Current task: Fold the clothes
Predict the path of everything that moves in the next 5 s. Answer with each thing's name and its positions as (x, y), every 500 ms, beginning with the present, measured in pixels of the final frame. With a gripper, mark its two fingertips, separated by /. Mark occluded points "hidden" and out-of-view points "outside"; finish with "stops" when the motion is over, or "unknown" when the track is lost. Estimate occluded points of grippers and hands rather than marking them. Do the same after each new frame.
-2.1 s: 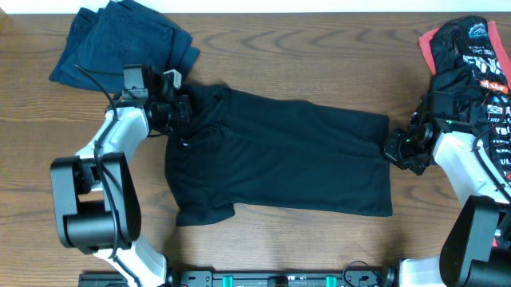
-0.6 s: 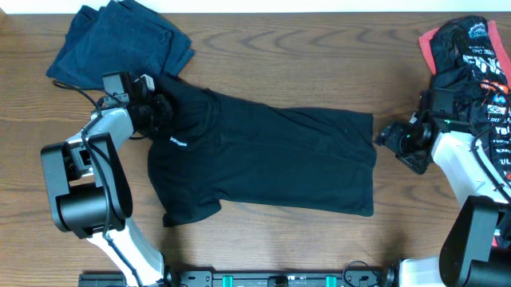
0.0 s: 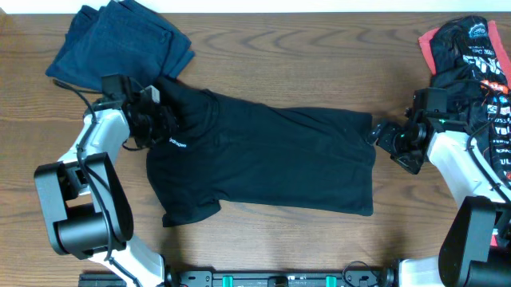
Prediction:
robot's left gripper: (170, 125)/(185, 119) (171, 135)/(189, 131) (173, 135)/(182, 133) (176, 134)/(177, 134) (161, 127)/(162, 127) (151, 131)/(153, 130) (146, 129)/(161, 125) (187, 98)/(210, 100) (192, 110)/(211, 112) (195, 110)/(196, 110) (159, 105)/(168, 104)
robot's right gripper: (369, 139)/(398, 160) (367, 140)/(396, 161) (367, 141)/(396, 161) (368, 141)/(395, 161) (368, 141)/(395, 160) (368, 141)/(395, 161) (365, 141)/(393, 160) (353, 142)/(382, 159) stops

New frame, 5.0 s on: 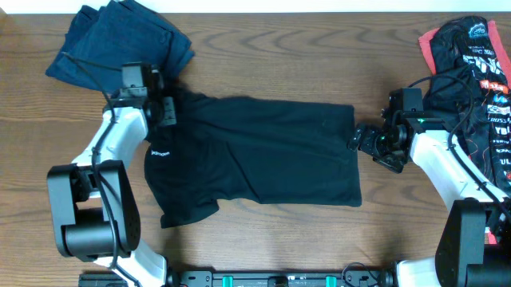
black t-shirt: (242, 150) (242, 150) (242, 150) (246, 150) (260, 150) (267, 151) (267, 151) (267, 151) (267, 151) (275, 151) (289, 151)
robot's left gripper: (159, 105)/(168, 104) (139, 116)/(175, 110) (124, 115)/(163, 101) (124, 127)/(163, 113) (123, 127)/(161, 113) (123, 130)/(162, 116) (124, 130)/(163, 116) (125, 132)/(164, 118) (125, 132)/(164, 118) (125, 133)/(164, 119) (140, 132)/(177, 120)
robot's right gripper: (350, 144)/(380, 160) (352, 148)/(370, 157) (346, 154)/(346, 154) (346, 155)/(346, 155) (378, 154)/(378, 154) (403, 145)/(403, 145) (375, 133)/(375, 133) (365, 156)/(365, 156) (368, 157)/(368, 157) (382, 155)/(382, 155) (400, 150)/(400, 150)

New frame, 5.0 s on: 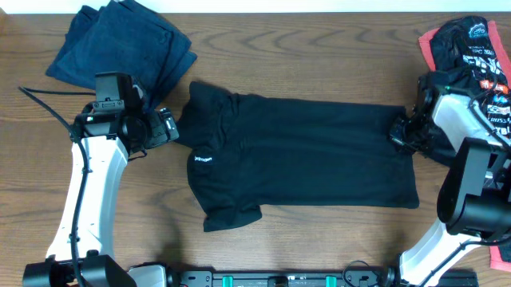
robot's left gripper: (140, 132)/(177, 120) (177, 108)/(183, 106) (199, 111)/(200, 111) (192, 115)/(193, 115) (173, 100)/(181, 98) (207, 110)/(233, 109) (219, 107)/(224, 107) (203, 96)/(204, 96) (180, 89)/(186, 89) (158, 94)/(192, 91) (125, 73)/(171, 63)
robot's right gripper: (400, 150)/(400, 150) (379, 122)/(381, 124) (343, 122)/(349, 124) (341, 124)/(347, 125) (342, 141)/(349, 143) (341, 146)/(349, 149) (341, 146)/(349, 149) (342, 147)/(349, 149) (342, 149)/(349, 151) (344, 151)/(349, 153) (358, 127)/(384, 135)

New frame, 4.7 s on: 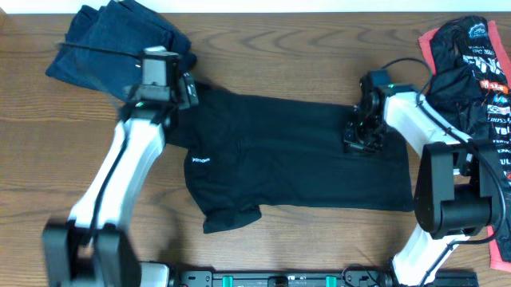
robot's left gripper: (144, 81)/(185, 75) (125, 91)/(171, 83) (155, 143)/(198, 137) (169, 180)/(208, 166) (181, 215)/(217, 199) (191, 216)/(225, 202) (206, 223)/(234, 214) (214, 228)/(224, 225) stops
robot's right gripper: (348, 151)/(354, 153) (362, 123)/(403, 135) (381, 150)/(427, 166) (376, 170)/(416, 192) (366, 179)/(401, 203) (364, 178)/(399, 202) (364, 178)/(399, 202) (367, 179)/(401, 204) (387, 191)/(414, 224) (394, 196)/(415, 230) (394, 198)/(409, 225)

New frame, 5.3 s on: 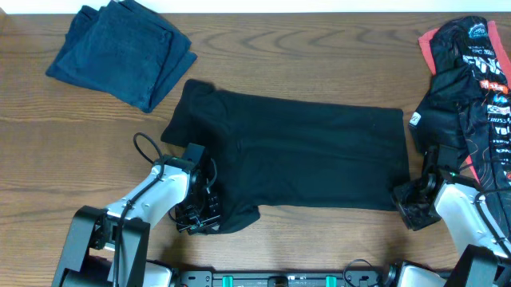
black t-shirt: (283, 152) (283, 153) (284, 149) (284, 136) (282, 130) stops
robot's left gripper: (215, 227)/(223, 224) (217, 226)/(218, 225) (224, 191)/(225, 190) (215, 142)/(216, 142) (207, 121)/(208, 121) (206, 123)/(208, 122) (186, 123)/(220, 112) (192, 132)/(229, 126) (227, 155)/(259, 145) (237, 145)/(263, 134) (242, 143)/(261, 134)
robot's right gripper: (399, 205)/(405, 217) (402, 210)/(402, 210) (404, 193)/(404, 193) (402, 167)/(402, 167) (406, 149)/(406, 149) (396, 127)/(396, 127) (388, 107)/(405, 135) (385, 106)/(411, 132) (350, 129)/(379, 148) (347, 131)/(376, 149) (345, 132)/(376, 152)

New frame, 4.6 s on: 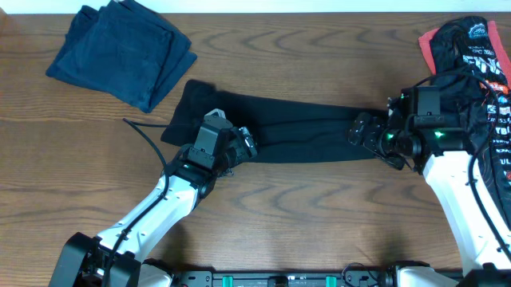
robot's left gripper: (238, 144)/(263, 133) (244, 142)/(260, 134) (253, 132)/(255, 132) (246, 115)/(247, 115) (238, 116)/(255, 112) (232, 104)/(267, 103) (206, 128)/(237, 115) (200, 131)/(226, 111) (203, 132)/(228, 113) (208, 124)/(223, 112) (209, 109)/(216, 104)
robot's right gripper: (346, 132)/(376, 150) (346, 132)/(376, 152) (348, 135)/(379, 155) (348, 136)/(379, 155) (349, 141)/(379, 160) stops

